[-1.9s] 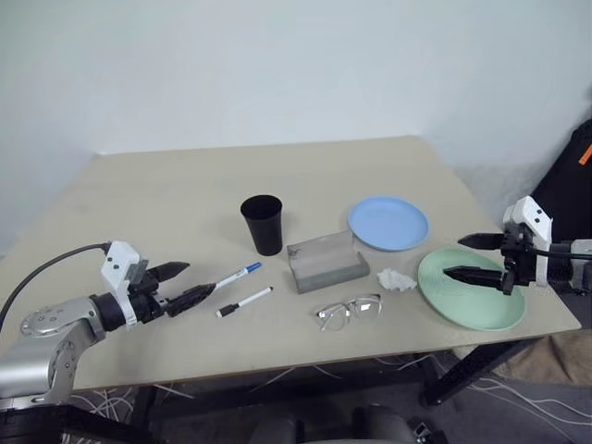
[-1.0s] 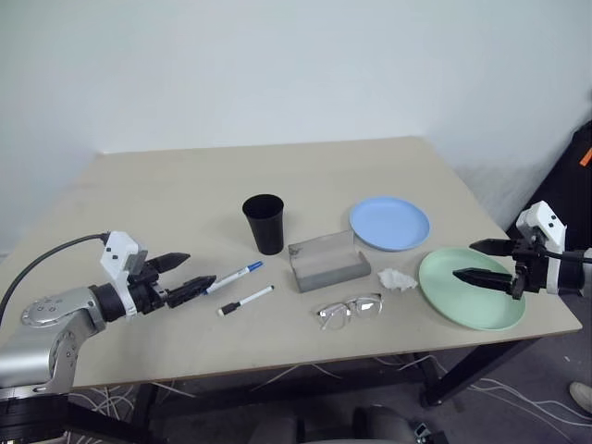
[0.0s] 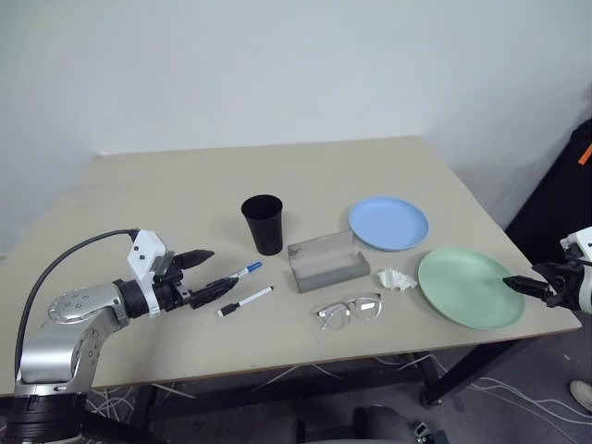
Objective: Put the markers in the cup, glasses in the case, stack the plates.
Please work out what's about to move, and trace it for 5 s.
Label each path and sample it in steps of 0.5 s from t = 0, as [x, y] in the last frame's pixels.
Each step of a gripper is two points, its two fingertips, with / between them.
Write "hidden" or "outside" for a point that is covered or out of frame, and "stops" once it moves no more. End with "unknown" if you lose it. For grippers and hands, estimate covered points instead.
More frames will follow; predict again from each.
green plate: [472, 289] [470, 286] [470, 285] [454, 268] [421, 227] [401, 208] [393, 214] [383, 216] [376, 219] stops
gray glasses case: [327, 263] [327, 263] [327, 263] [327, 263] [327, 263] [324, 265] [318, 265] stops
black-capped marker: [245, 302] [245, 302] [245, 302] [245, 302] [245, 303] [241, 305] [235, 307] stops
blue-capped marker: [232, 278] [232, 278] [232, 278] [232, 278] [232, 278] [227, 281] [220, 284] stops
right gripper: [532, 267]/[502, 279] [520, 298]/[500, 291] [505, 290]/[500, 284] [490, 263]/[485, 259] [459, 221]/[455, 217] [438, 200]/[434, 193] [426, 204]/[422, 198] [416, 208]/[412, 201] [400, 203]/[396, 197] [389, 209]/[382, 210] [386, 242]/[376, 257]

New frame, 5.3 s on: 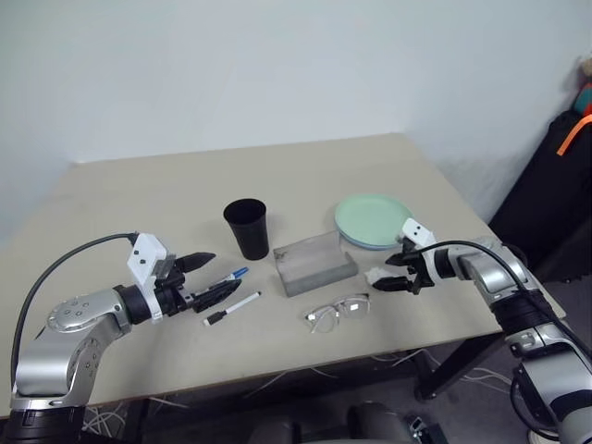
crumpled white tissue: [385, 278] [385, 278] [386, 277] [377, 235] [374, 210] [374, 216] [371, 224] [369, 231] [371, 231] stops
left gripper: [216, 255]/[241, 280] [216, 255]/[242, 280] [216, 255]/[242, 280] [218, 255]/[243, 280] [219, 257]/[245, 282] [227, 256]/[252, 284] [240, 253]/[264, 283] [262, 251]/[284, 285] [319, 260]/[335, 296] [342, 278]/[355, 311] [345, 289]/[352, 310]
right gripper: [385, 262]/[372, 285] [386, 267]/[377, 283] [388, 274]/[384, 280] [377, 235]/[374, 240] [373, 209]/[370, 216] [383, 205]/[380, 219] [398, 199]/[394, 222] [410, 196]/[405, 226] [409, 206]/[406, 236] [409, 214]/[405, 243] [409, 212]/[403, 242]

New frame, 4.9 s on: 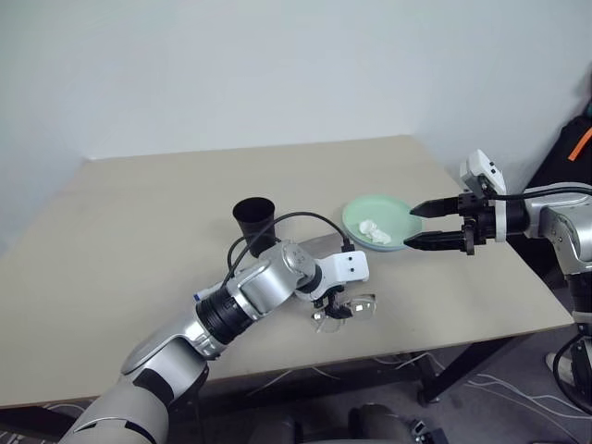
clear-framed glasses: [343, 312] [344, 309] [345, 299] [349, 283] [333, 253] [326, 255] [328, 264] stops
left gripper: [343, 286]/[352, 314] [349, 295]/[352, 307] [349, 286]/[351, 295] [347, 267]/[349, 275] [330, 238]/[332, 246] [324, 242]/[327, 249] [326, 249]/[329, 258] [325, 241]/[332, 264] [324, 210]/[334, 239] [311, 192]/[322, 220] [307, 203]/[315, 231]

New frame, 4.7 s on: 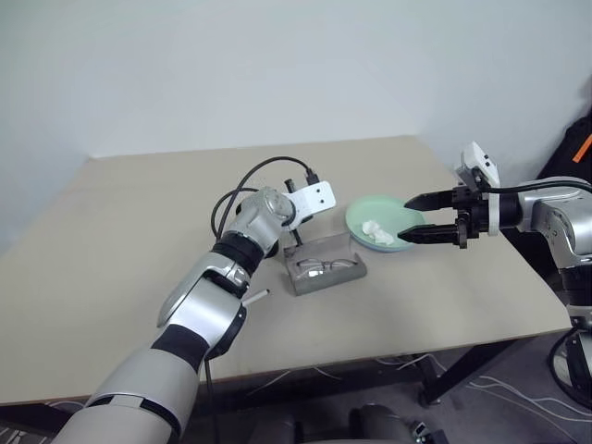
black-capped marker: [240, 305] [240, 305] [240, 305] [240, 305] [240, 305] [240, 305] [240, 305] [240, 305] [240, 306] [273, 279] [292, 216]
left gripper: [303, 191]/[313, 219] [310, 211]/[317, 240] [312, 224]/[319, 253] [315, 224]/[324, 254] [293, 227]/[305, 258] [251, 260]/[261, 295] [245, 281]/[251, 316] [244, 288]/[249, 318] [244, 295]/[247, 311] [274, 272]/[277, 280] [291, 212]/[294, 218]

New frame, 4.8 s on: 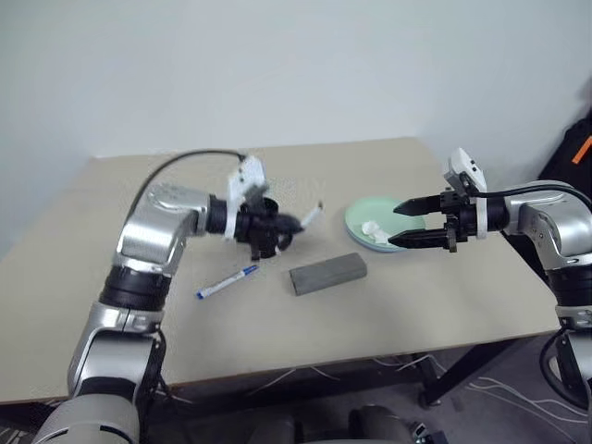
black-capped marker: [301, 227] [279, 200] [262, 181] [263, 193] [263, 228] stops
blue-capped marker: [228, 281] [228, 281] [229, 281] [230, 280] [228, 281] [227, 282] [227, 282] [227, 283] [238, 285] [254, 273] [257, 238]
left gripper: [300, 222]/[302, 229] [278, 196]/[282, 202] [260, 178]/[267, 182] [260, 189]/[267, 193] [251, 183]/[270, 199] [228, 214]/[245, 239] [222, 255]/[233, 284] [225, 274]/[233, 294] [235, 279]/[240, 288] [251, 268]/[256, 276] [254, 234]/[260, 241]

